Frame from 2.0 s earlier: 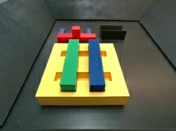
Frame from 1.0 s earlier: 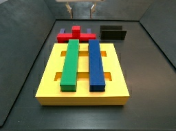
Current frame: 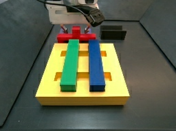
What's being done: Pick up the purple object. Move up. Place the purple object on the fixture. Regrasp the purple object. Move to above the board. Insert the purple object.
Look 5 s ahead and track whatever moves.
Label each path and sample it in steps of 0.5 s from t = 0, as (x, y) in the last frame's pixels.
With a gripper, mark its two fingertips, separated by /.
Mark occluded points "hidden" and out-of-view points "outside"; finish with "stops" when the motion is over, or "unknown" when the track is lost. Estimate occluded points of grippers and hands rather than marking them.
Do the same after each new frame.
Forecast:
purple three-pronged block: (75, 34) (75, 34) (75, 34) (75, 34) (75, 33) (75, 34) (75, 31) (74, 23) (83, 16) (91, 16) (100, 15)
robot gripper: (67, 36)/(86, 36) (65, 38)/(83, 38) (65, 38)/(83, 38) (71, 38)/(78, 38) (71, 37)/(79, 37) (71, 38)/(78, 38) (71, 36)/(79, 36) (70, 28)/(78, 28) (79, 21)/(87, 21) (87, 19)/(96, 19) (96, 18)/(105, 17)

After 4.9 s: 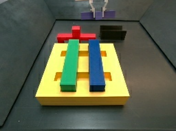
purple three-pronged block: (98, 15) (105, 16) (111, 19) (116, 23) (115, 25) (115, 27) stops
robot gripper: (94, 18)/(103, 17) (101, 18)/(110, 17) (108, 21)/(117, 20) (113, 23)/(121, 23) (112, 25)/(121, 25) (111, 26)/(122, 25) (110, 22)/(125, 22) (109, 20)/(128, 19) (109, 19)/(128, 19) (108, 18)/(127, 17) (107, 17)/(126, 15)

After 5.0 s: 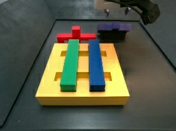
purple three-pronged block: (114, 28) (114, 28) (114, 28) (114, 28) (114, 28) (114, 27) (114, 27) (118, 11) hidden hidden hidden
robot gripper: (107, 17)/(126, 15) (109, 19)/(127, 15) (107, 25)/(126, 22) (106, 30)/(125, 28) (111, 29)/(120, 28) (111, 28)/(120, 28) (111, 28)/(120, 28) outside outside outside outside

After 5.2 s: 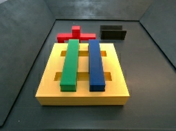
purple three-pronged block: hidden hidden (78, 14) (77, 29) (74, 48) (76, 49) (78, 50) (80, 51) (80, 53) (86, 51) (86, 51)
robot gripper: outside outside (68, 5)/(89, 5) (67, 23)/(87, 23) (65, 45)/(84, 45) (67, 46)/(85, 46) (69, 48)/(87, 47) (71, 49)/(89, 48) (71, 50)/(90, 50) (76, 48)/(95, 47) (77, 49)/(95, 48)

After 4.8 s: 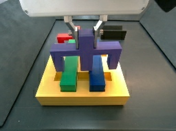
purple three-pronged block: (86, 51) (86, 52) (83, 52) (82, 54) (82, 56) (82, 60) (81, 63) (81, 64) stops
robot gripper: (77, 49)/(95, 48) (77, 50)/(94, 49) (74, 50)/(92, 50) (74, 52)/(91, 51) (74, 55)/(91, 54) (73, 58)/(90, 57) (73, 61)/(90, 60) (73, 62)/(90, 62) (73, 62)/(90, 61) (73, 62)/(90, 62) (72, 63)/(89, 62)

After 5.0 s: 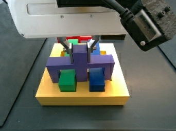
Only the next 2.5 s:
purple three-pronged block: (81, 65) (81, 64) (82, 64) (83, 65) (83, 67) (82, 69)
robot gripper: (72, 63)/(89, 62) (72, 63)/(89, 62) (73, 62)/(90, 61) (74, 62)/(91, 62) (74, 64)/(91, 64) (74, 67)/(90, 66)

